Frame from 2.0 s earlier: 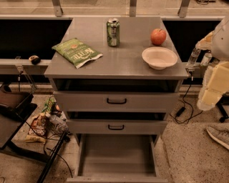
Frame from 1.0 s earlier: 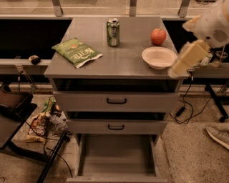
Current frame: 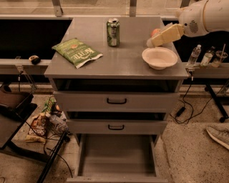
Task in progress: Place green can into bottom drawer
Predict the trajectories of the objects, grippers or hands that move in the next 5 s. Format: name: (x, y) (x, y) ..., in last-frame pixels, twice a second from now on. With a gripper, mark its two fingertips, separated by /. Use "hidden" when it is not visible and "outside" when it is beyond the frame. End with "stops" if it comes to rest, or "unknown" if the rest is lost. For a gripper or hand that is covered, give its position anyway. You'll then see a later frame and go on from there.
green soda can: (113, 33) (113, 33) (113, 33) (113, 33) (113, 33) (113, 33) (112, 33) (112, 33) (115, 28) (121, 23) (125, 26)
robot gripper: (149, 44)/(177, 14) (144, 44)/(170, 13) (128, 41)/(153, 16) (112, 38)/(134, 19) (102, 35)/(119, 20) (98, 31)/(112, 21) (101, 27)/(107, 21) (102, 26)/(108, 21) (104, 21)/(110, 16) (110, 17)/(116, 10) (111, 20)/(122, 8)

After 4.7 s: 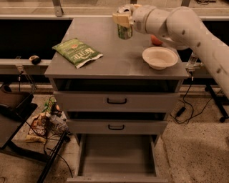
green soda can: (125, 23) (121, 37) (111, 71) (124, 99) (133, 109) (129, 113) (125, 128) (124, 135) (122, 141) (120, 148) (116, 155)
robot gripper: (113, 16)/(120, 9) (108, 31)/(119, 19) (96, 66)/(108, 53) (112, 95)/(123, 82) (125, 105)/(134, 94) (119, 110)/(128, 97) (115, 128)/(122, 113) (114, 136)/(120, 121) (114, 144)/(119, 129) (113, 151)/(116, 137) (109, 157)/(112, 145)

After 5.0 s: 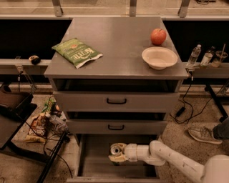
green soda can: (116, 155) (116, 153) (116, 150) (113, 152) (112, 154) (112, 154) (112, 154) (113, 158) stops
robot gripper: (109, 157)/(112, 145) (109, 156)/(112, 144) (109, 153)/(112, 142) (107, 154)/(110, 144) (106, 156)/(109, 145) (106, 156)/(109, 145) (105, 157)/(109, 145) (106, 165)/(112, 140) (107, 167)/(114, 139) (116, 168)/(124, 139) (125, 169)/(133, 140)

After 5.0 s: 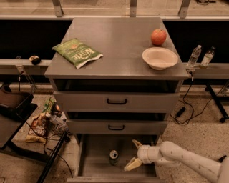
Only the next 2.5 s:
robot gripper: (125, 169)/(133, 140) (126, 168)/(136, 139) (128, 167)/(139, 138) (132, 164)/(145, 134) (141, 159)/(157, 128) (155, 171)/(167, 135)

